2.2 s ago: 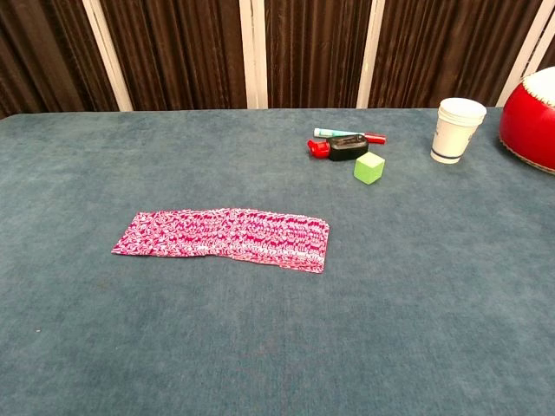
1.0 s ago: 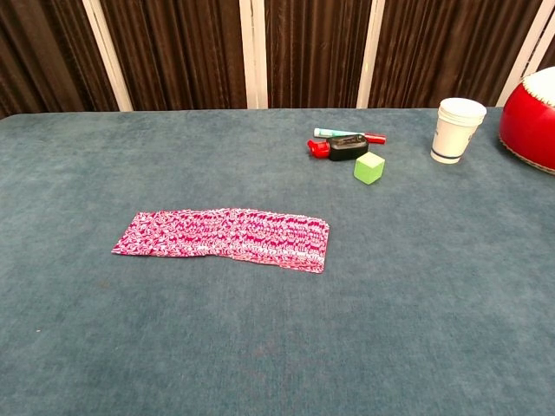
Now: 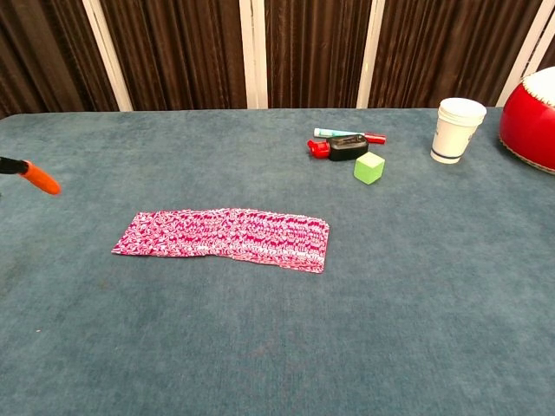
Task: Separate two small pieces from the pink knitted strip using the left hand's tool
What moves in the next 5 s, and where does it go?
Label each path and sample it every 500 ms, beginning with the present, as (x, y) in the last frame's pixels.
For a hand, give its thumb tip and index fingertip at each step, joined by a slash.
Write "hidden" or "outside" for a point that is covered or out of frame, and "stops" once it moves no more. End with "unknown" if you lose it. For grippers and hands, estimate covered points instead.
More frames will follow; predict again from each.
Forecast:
pink patterned playing card: (142, 232) (142, 232) (142, 232) (141, 233) (132, 235) (104, 236) (67, 237) (51, 239) stops
left robot hand: (0, 196)/(58, 191) (69, 226)/(116, 223) (89, 234)/(136, 223) (94, 243)/(140, 231) (86, 247)/(132, 234) (56, 248)/(105, 235) (18, 246)/(70, 234) (5, 228)/(62, 218) (46, 219)/(100, 211) (91, 225)/(138, 217) (112, 235)/(156, 224)

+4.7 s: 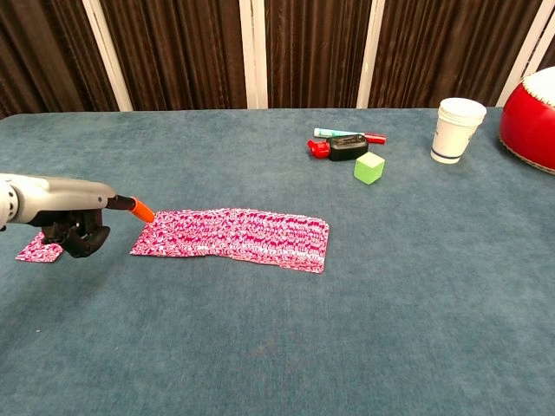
pink patterned playing card: (160, 232) (160, 232) (160, 231) (159, 224) (159, 214) (153, 203) (154, 191) (156, 184) stops
left robot hand: (108, 229)/(153, 220) (114, 238)/(159, 227) (118, 241)/(159, 228) (117, 233)/(156, 221) (119, 224)/(155, 212) (117, 212)/(149, 202) (122, 199)/(151, 190) (130, 187)/(157, 178) (82, 167)/(127, 138) outside outside

